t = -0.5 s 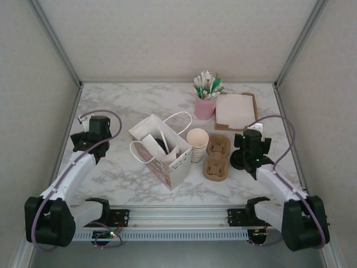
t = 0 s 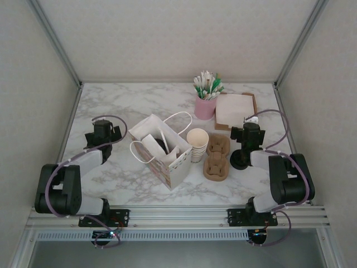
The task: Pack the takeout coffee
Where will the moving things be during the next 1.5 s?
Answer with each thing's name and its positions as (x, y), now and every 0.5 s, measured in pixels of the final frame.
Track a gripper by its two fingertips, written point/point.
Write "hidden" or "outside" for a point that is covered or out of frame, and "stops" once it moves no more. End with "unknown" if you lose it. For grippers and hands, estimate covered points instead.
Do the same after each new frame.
robot's left gripper: (85, 137)/(104, 130) (90, 133)/(109, 126) stops

